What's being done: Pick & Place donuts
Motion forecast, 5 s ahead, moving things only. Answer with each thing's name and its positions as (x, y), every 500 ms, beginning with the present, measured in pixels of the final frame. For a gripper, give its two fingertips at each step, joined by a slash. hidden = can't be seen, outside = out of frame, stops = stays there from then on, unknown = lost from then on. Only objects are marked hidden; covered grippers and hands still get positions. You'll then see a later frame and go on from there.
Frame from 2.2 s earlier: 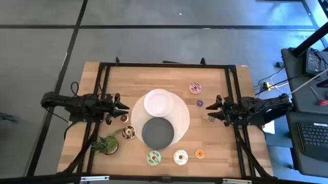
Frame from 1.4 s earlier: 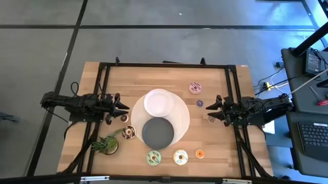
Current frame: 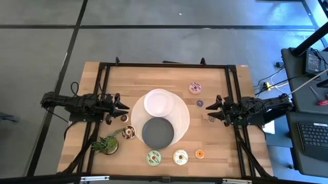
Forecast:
small chocolate donut: (124, 118) (124, 118) (124, 118) (124, 118) (124, 118) (124, 118) (124, 118) (124, 118) (124, 118) (125, 118) (133, 116)
robot's left gripper: (130, 109)/(129, 112) (130, 109)/(129, 112) (130, 109)/(129, 112) (130, 109)/(129, 112) (130, 106)/(129, 109) (130, 102)/(130, 105) (130, 99)/(131, 101) (125, 111)/(126, 114) (122, 115)/(123, 118) (122, 116)/(123, 117) (138, 107)/(138, 107)
robot's right gripper: (208, 114)/(206, 109) (208, 114)/(206, 109) (208, 114)/(206, 109) (208, 113)/(206, 109) (208, 113)/(206, 108) (207, 110)/(206, 105) (207, 107)/(206, 103) stops

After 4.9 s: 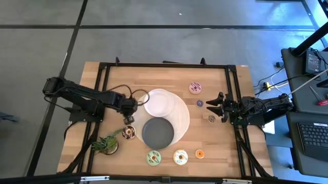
small chocolate donut: (130, 118) (146, 109) (157, 102) (158, 100) stops
robot's left gripper: (132, 111)/(132, 111) (156, 98)/(156, 98) (160, 95)/(160, 95) (159, 96)/(159, 97) (158, 97)/(158, 97) (157, 94)/(158, 96) (156, 93)/(158, 97) (156, 92)/(158, 97) (144, 97)/(146, 102) (132, 116)/(134, 121) (128, 126)/(130, 131)

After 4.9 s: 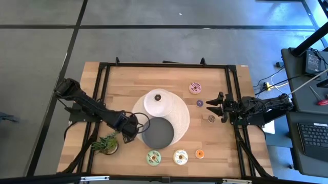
large chocolate striped donut: hidden (129, 132) (129, 132) (142, 126) (154, 125) stops
robot's left gripper: (128, 126)/(130, 131) (127, 125)/(128, 129) (126, 126)/(126, 127) (142, 121)/(142, 121) (156, 121)/(156, 121) (156, 121)/(156, 122) (157, 121)/(157, 122) (157, 120)/(158, 122) (156, 118)/(156, 122) (155, 116)/(156, 120) (160, 122)/(160, 126)

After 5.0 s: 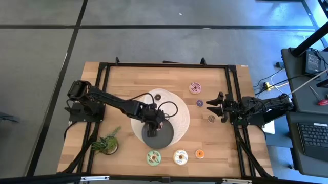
robot's left gripper: (160, 122)/(160, 126) (159, 140)/(158, 144) (158, 153)/(156, 157) (151, 154)/(149, 158) (150, 152)/(150, 156) (151, 147)/(151, 151) (153, 145)/(154, 148) (152, 146)/(154, 148) (149, 153)/(151, 155) stops

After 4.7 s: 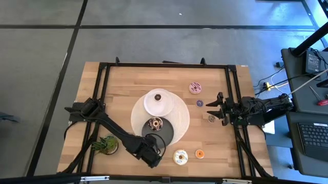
robot's left gripper: (149, 152)/(152, 155) (149, 153)/(152, 155) (150, 155)/(153, 158) (150, 156)/(153, 158) (151, 157)/(151, 157) (159, 141)/(159, 141) (157, 138)/(157, 138) (157, 137)/(157, 138) (157, 137)/(157, 137) (156, 136)/(158, 138) (154, 135)/(158, 139)

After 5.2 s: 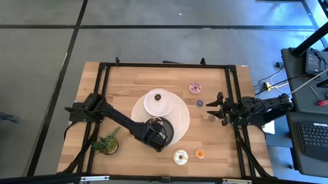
robot's left gripper: (152, 135)/(156, 139) (156, 127)/(159, 132) (166, 133)/(167, 139) (178, 141)/(179, 148) (181, 142)/(181, 150) (181, 142)/(181, 151) (181, 141)/(182, 149) (182, 143)/(183, 150) (181, 150)/(181, 156) (180, 152)/(180, 155) (180, 147)/(180, 148)

